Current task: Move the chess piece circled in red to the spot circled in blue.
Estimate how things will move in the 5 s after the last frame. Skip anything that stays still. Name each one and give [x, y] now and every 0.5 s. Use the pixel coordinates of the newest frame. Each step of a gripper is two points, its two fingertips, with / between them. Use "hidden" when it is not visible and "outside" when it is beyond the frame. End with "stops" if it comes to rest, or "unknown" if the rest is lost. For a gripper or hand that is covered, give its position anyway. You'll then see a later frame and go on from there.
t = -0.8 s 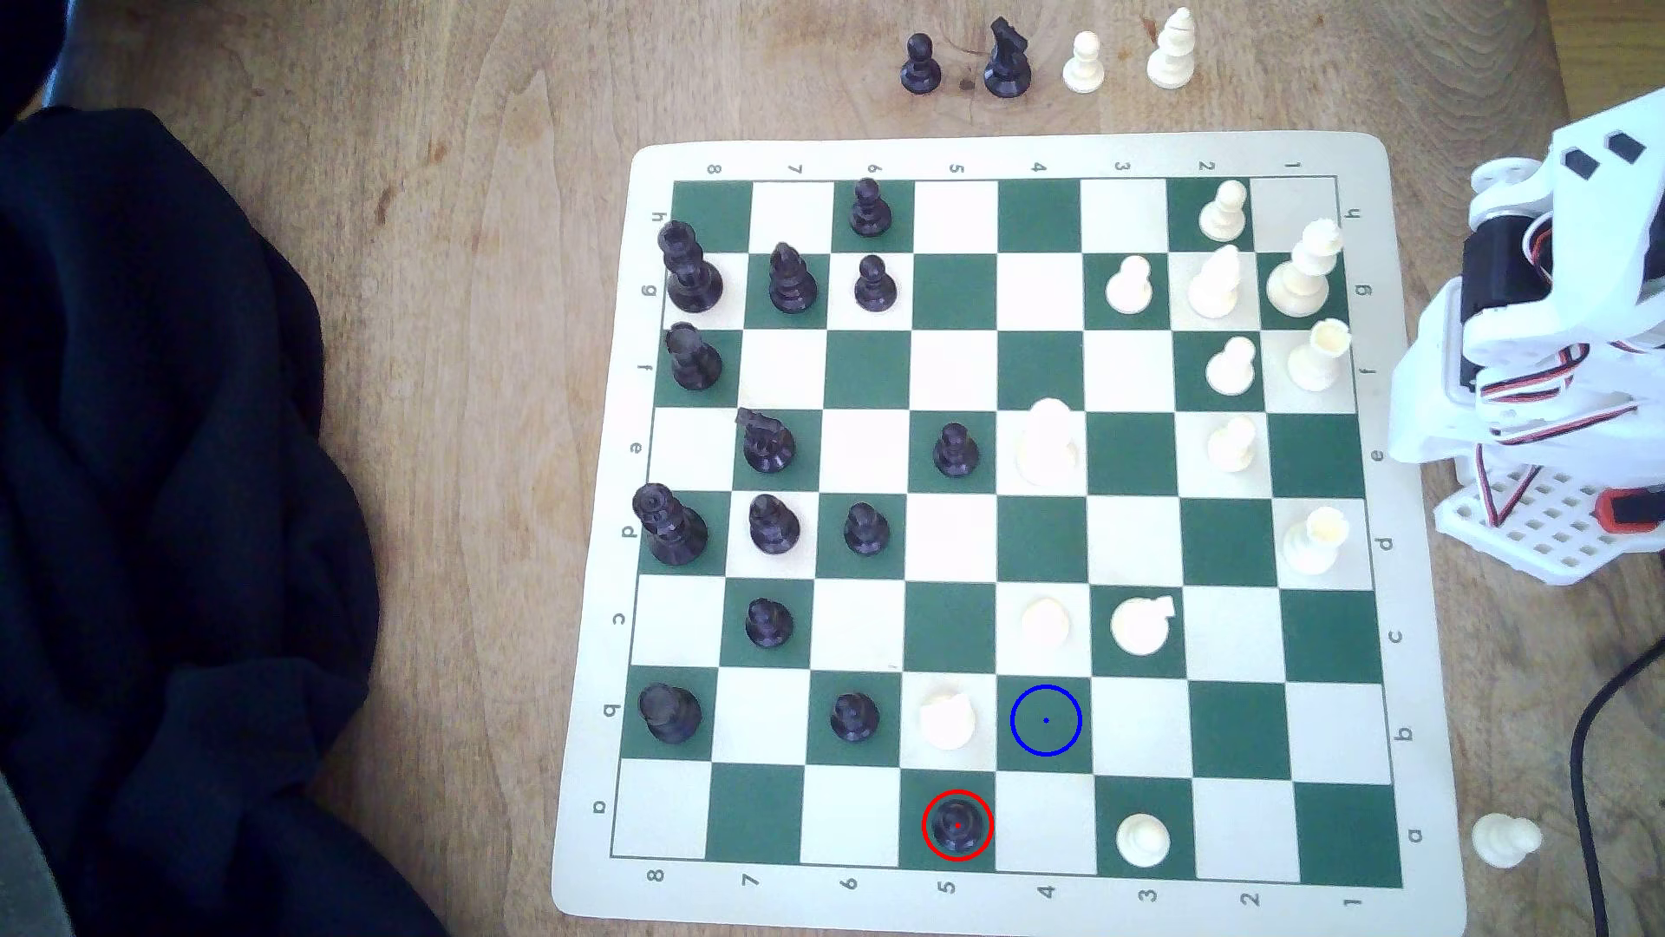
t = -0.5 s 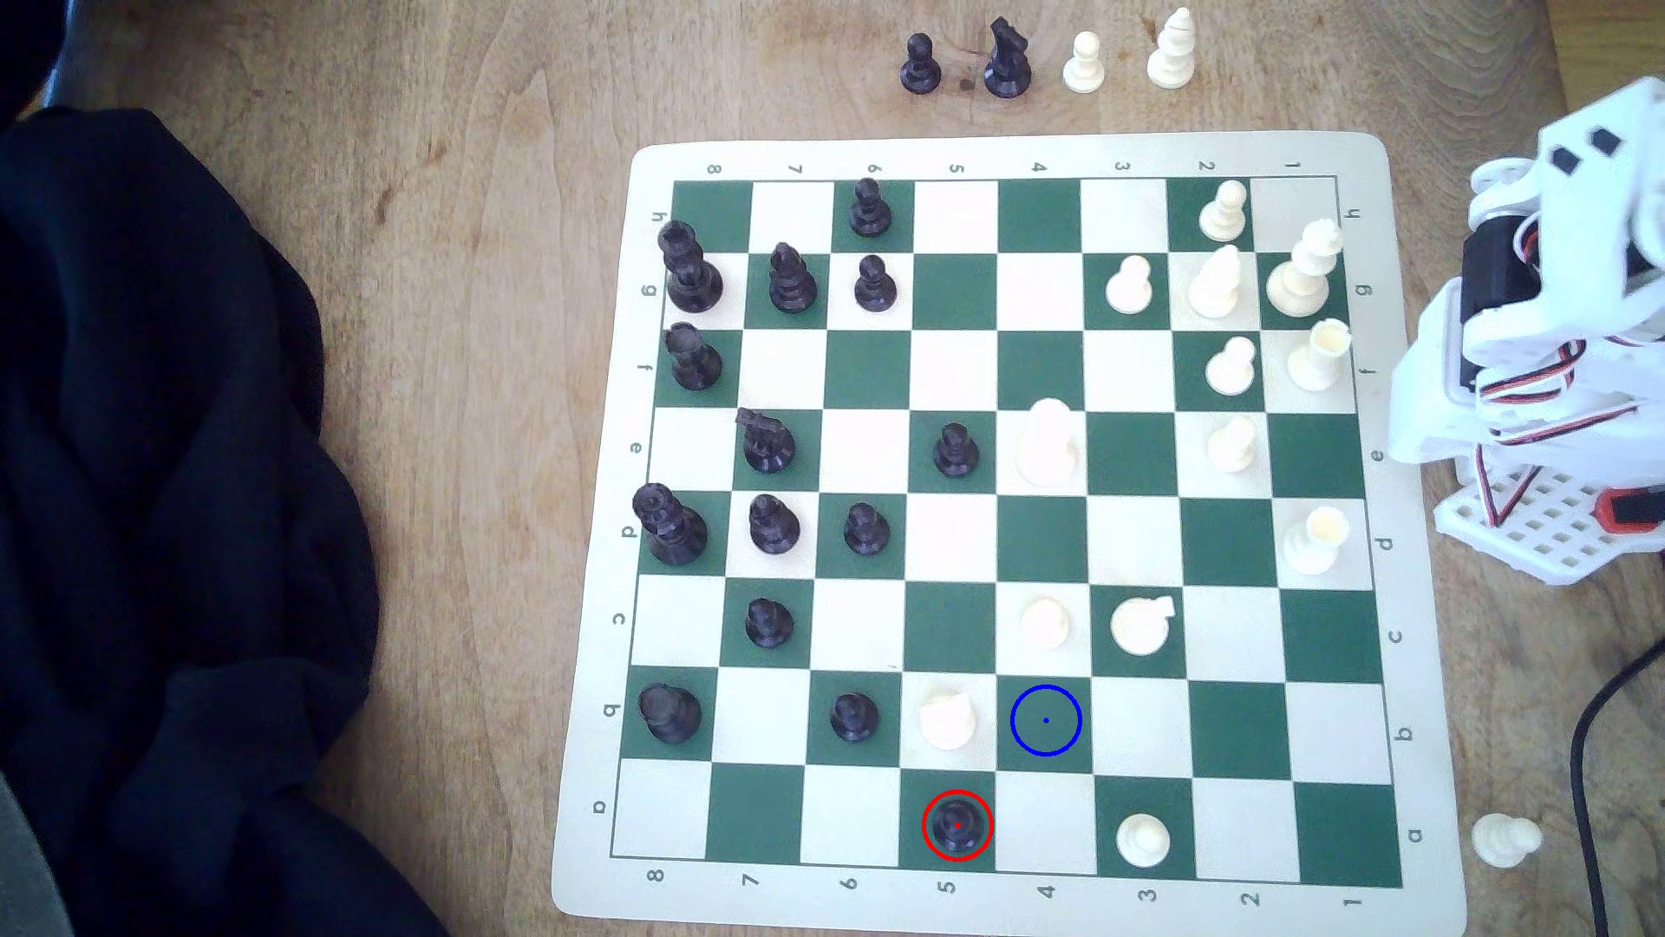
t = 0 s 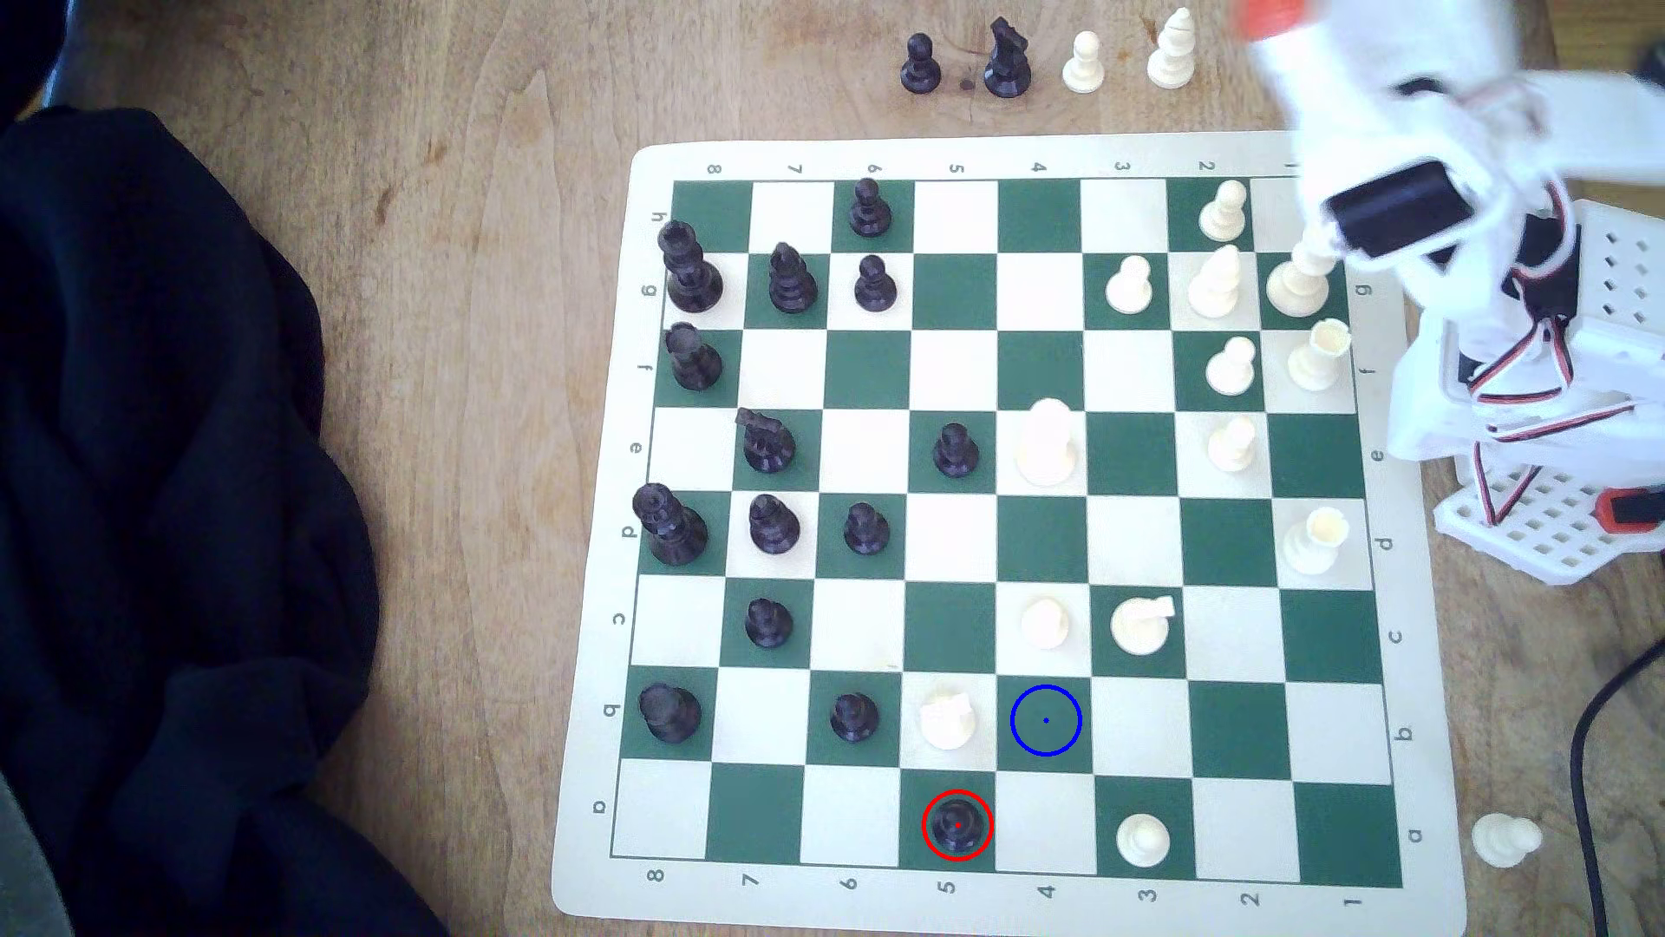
gripper: outside [1036, 175]/[1036, 176] [1119, 490]/[1119, 490] [1104, 672]/[1134, 653] [1071, 743]/[1104, 718] [1025, 792]/[1052, 770] [993, 817]/[1021, 795] [956, 822]/[982, 802] [945, 840]/[971, 819] [963, 837]/[976, 827] [976, 834]/[990, 823]

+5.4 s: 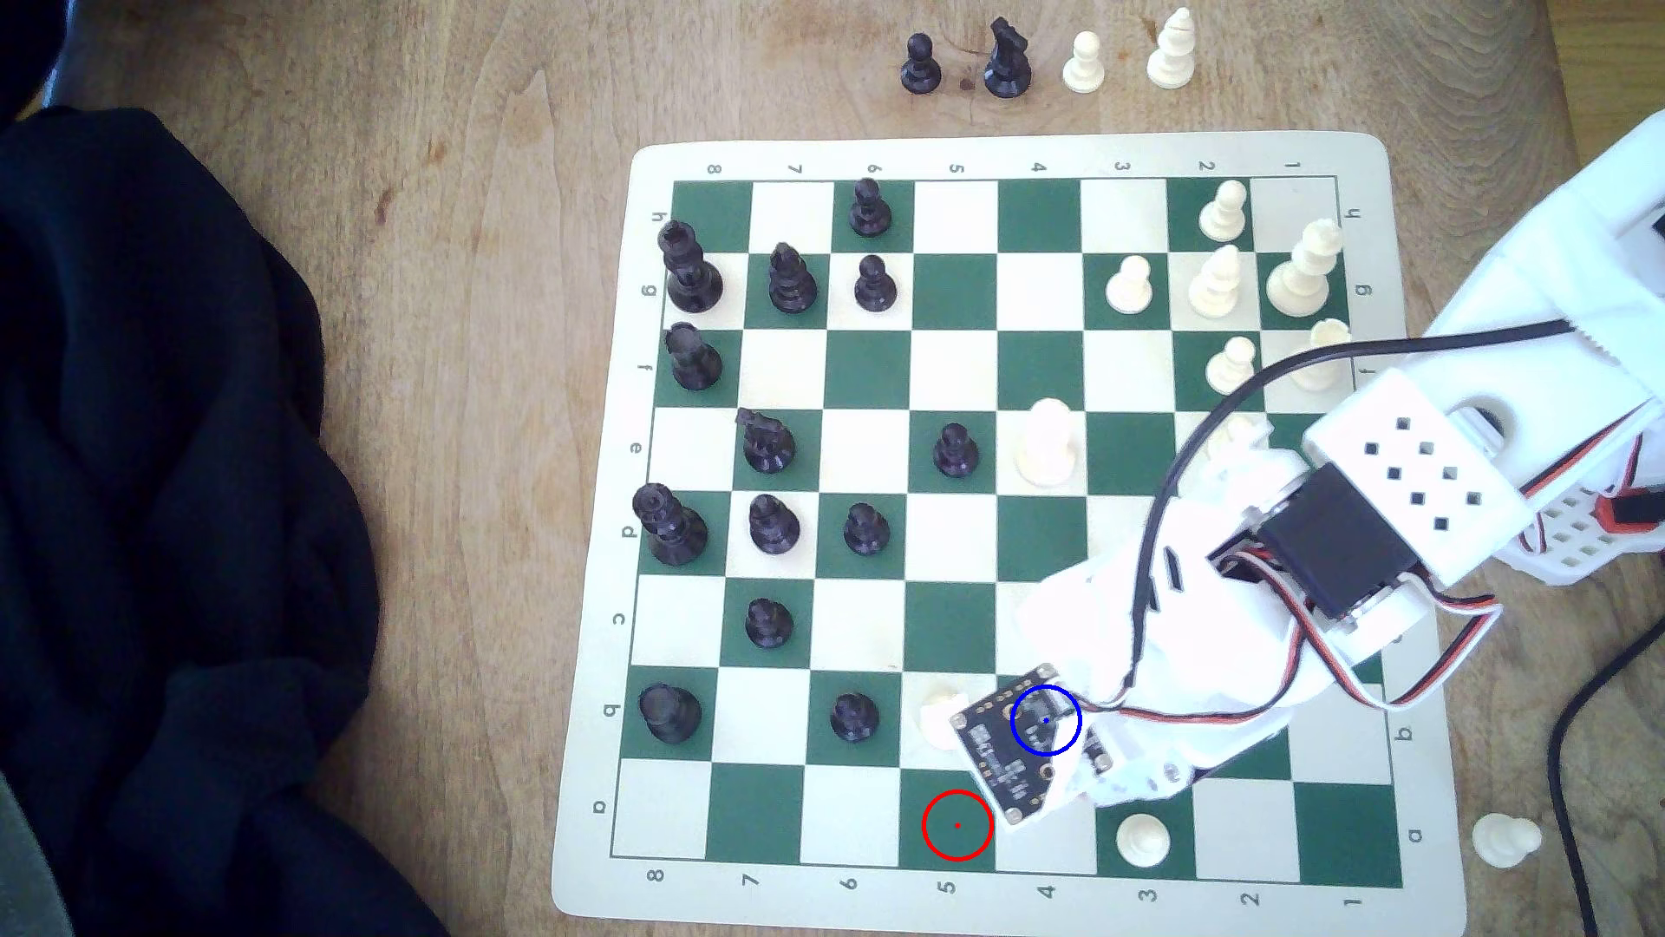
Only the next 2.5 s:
black pawn: [1093, 752] [1061, 716] [1048, 726] stops
gripper: [1064, 779]/[1077, 769] [1044, 747]/[1057, 738] [1043, 752]/[1056, 743] [1047, 741]/[1060, 732] [1055, 736]/[1109, 697] [1093, 688]/[1150, 650]

